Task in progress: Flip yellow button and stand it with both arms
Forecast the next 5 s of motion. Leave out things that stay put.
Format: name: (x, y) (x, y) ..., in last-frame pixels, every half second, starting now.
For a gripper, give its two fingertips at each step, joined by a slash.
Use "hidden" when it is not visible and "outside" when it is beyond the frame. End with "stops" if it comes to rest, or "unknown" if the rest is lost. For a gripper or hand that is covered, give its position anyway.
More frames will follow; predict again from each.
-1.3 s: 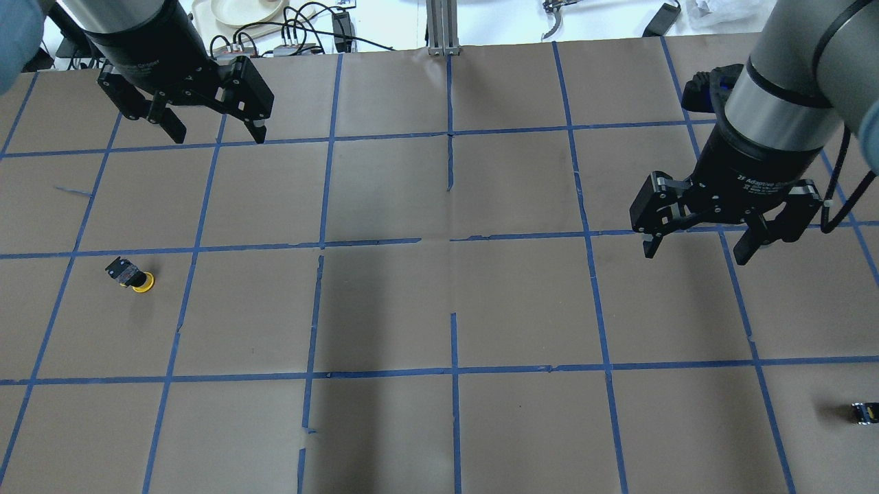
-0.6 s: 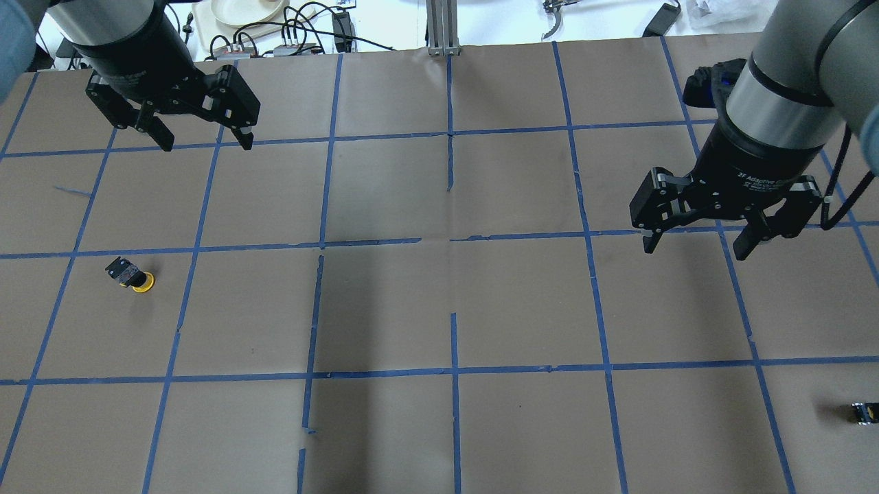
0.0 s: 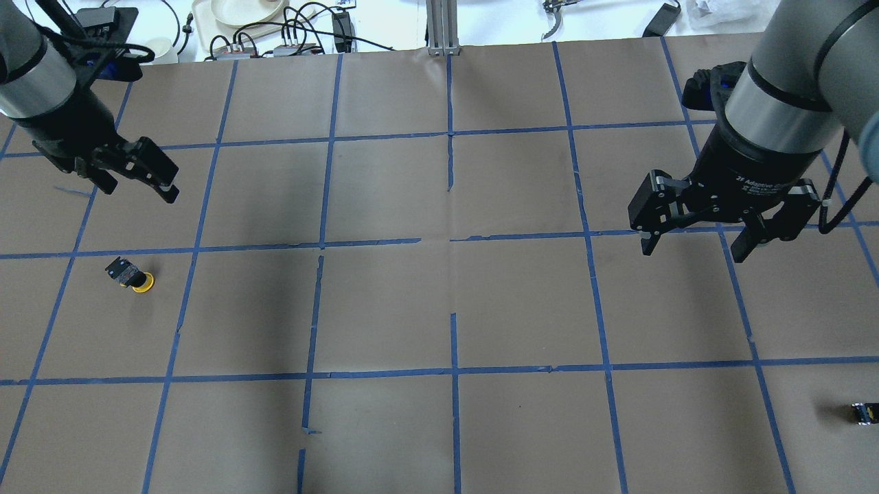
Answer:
yellow push button: (130, 276) (130, 276) (130, 276) (130, 276) (130, 276) (130, 274) (142, 270) (187, 256) (271, 223) (359, 182) (428, 163)
robot's left gripper: (115, 187)/(174, 195) (98, 217)/(141, 238) (96, 245)/(130, 269) (104, 250)/(133, 277) (112, 252)/(136, 279) (120, 259)/(133, 276) (122, 255)/(130, 267) (168, 241)/(176, 252) (250, 212)/(258, 217) (344, 174)/(350, 167) (405, 156)/(409, 139)
robot's right gripper: (646, 247)/(729, 254) (646, 252)/(728, 259) (646, 254)/(728, 261) (645, 262)/(726, 269) (644, 267)/(724, 274) (643, 268)/(724, 275) (642, 268)/(723, 276) (642, 268)/(722, 276) (636, 268)/(716, 277) (567, 233)/(636, 264) (526, 176)/(582, 232)

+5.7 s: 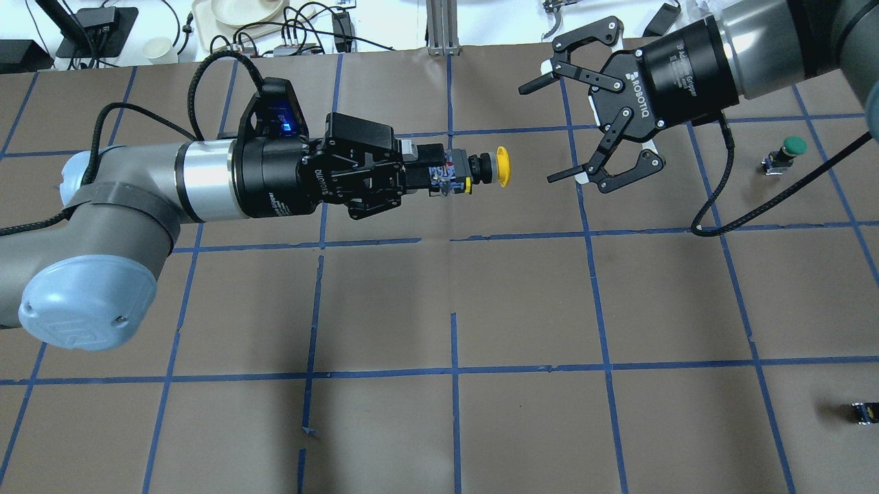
yellow push button: (468, 170) (470, 171) (470, 172) (470, 172) (470, 172) (470, 173) (470, 174) (491, 181) (533, 195) (628, 231) (722, 266)
robot's left gripper: (447, 175)/(448, 156) (448, 176)/(449, 157) (448, 175)/(448, 157) (448, 176)/(449, 157) (448, 176)/(449, 158) (448, 178)/(449, 160) (448, 180)/(449, 161) (441, 191)/(444, 151) (412, 196)/(427, 159) (326, 184)/(360, 162) (216, 158)/(274, 152)
robot's right gripper: (520, 95)/(546, 175) (502, 115)/(524, 196) (493, 120)/(514, 204) (482, 125)/(503, 210) (480, 135)/(498, 204) (480, 152)/(490, 194) (480, 156)/(490, 193) (484, 156)/(493, 193) (538, 180)/(551, 213) (621, 235)/(647, 255) (715, 244)/(743, 253)

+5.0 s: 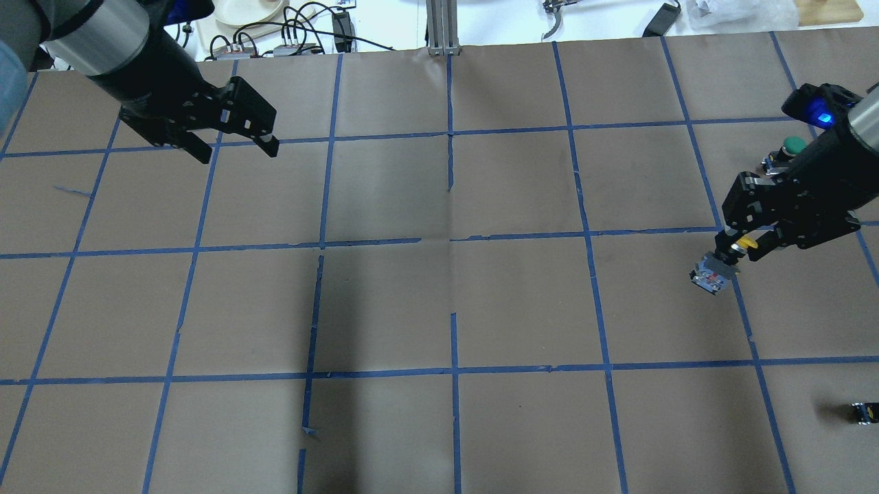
yellow push button: (722, 266) (771, 270) (789, 266) (806, 261) (819, 259) (826, 262) (827, 265) (826, 267) (824, 269) stops
robot's left gripper: (216, 158)/(274, 152) (163, 134)/(236, 138) (147, 137)/(225, 142) (149, 136)/(227, 139) (155, 145)/(231, 148) (166, 158)/(241, 158) (168, 163)/(243, 159) (173, 163)/(248, 156) (172, 159)/(247, 152) (159, 164)/(236, 159) (161, 166)/(238, 159)
robot's right gripper: (715, 244)/(743, 253) (766, 255)/(792, 255) (782, 256)/(807, 250) (801, 256)/(825, 246) (822, 251)/(845, 240) (826, 256)/(848, 246) (822, 262)/(844, 252) (821, 264)/(844, 255) (819, 266)/(842, 257) (814, 271)/(858, 253) (825, 274)/outside

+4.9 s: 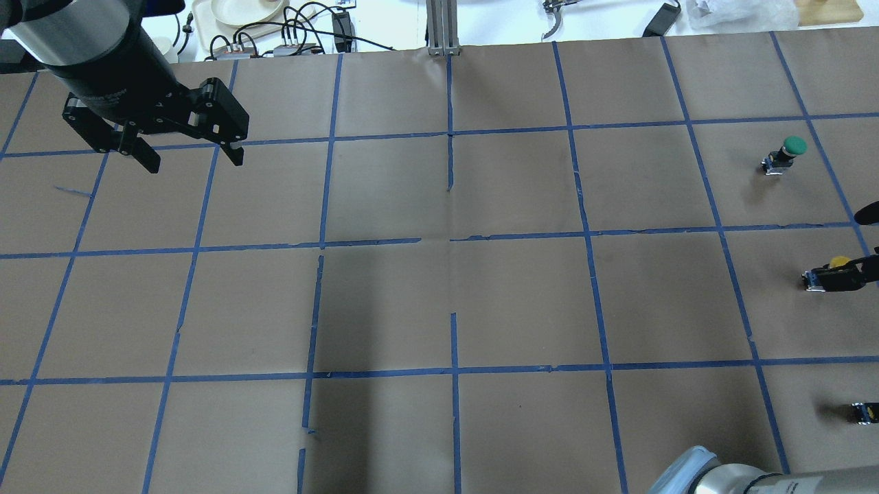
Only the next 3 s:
robot's right gripper: (820, 274)/(873, 253) (833, 272)/outside (832, 248)/outside (762, 238)/(837, 240) (664, 256)/(746, 258) (634, 238)/(713, 237) (629, 221)/(706, 220)

